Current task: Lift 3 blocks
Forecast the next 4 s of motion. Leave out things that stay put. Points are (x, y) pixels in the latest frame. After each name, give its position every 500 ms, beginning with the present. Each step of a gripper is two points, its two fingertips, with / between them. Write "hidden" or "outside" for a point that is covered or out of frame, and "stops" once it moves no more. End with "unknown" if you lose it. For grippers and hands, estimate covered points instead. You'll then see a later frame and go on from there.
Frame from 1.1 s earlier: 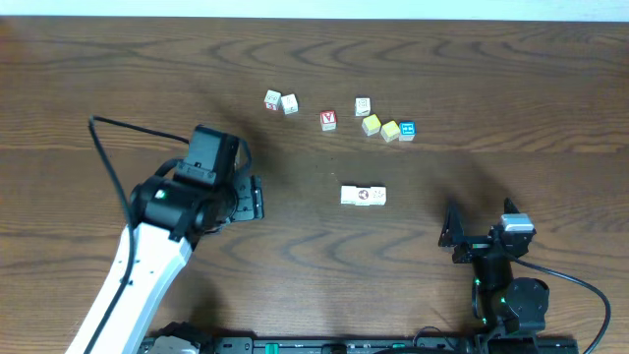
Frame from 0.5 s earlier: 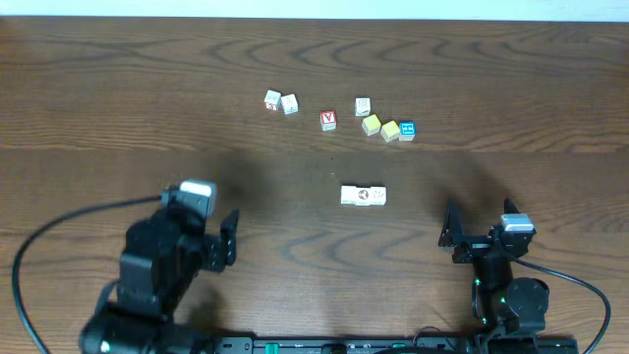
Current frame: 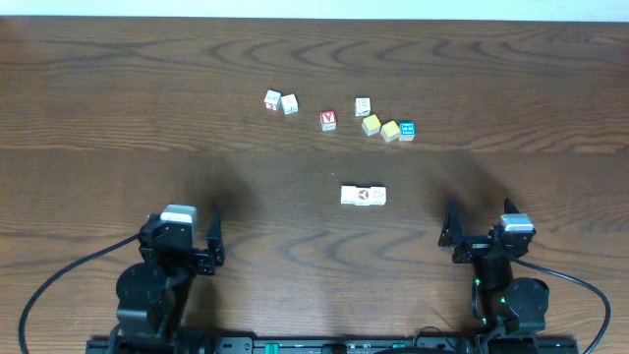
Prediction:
robot's left gripper: (175, 206)/(216, 210) (167, 198)/(208, 201) (163, 194)/(205, 196) (161, 202)/(201, 200) (155, 205)/(193, 199) stops

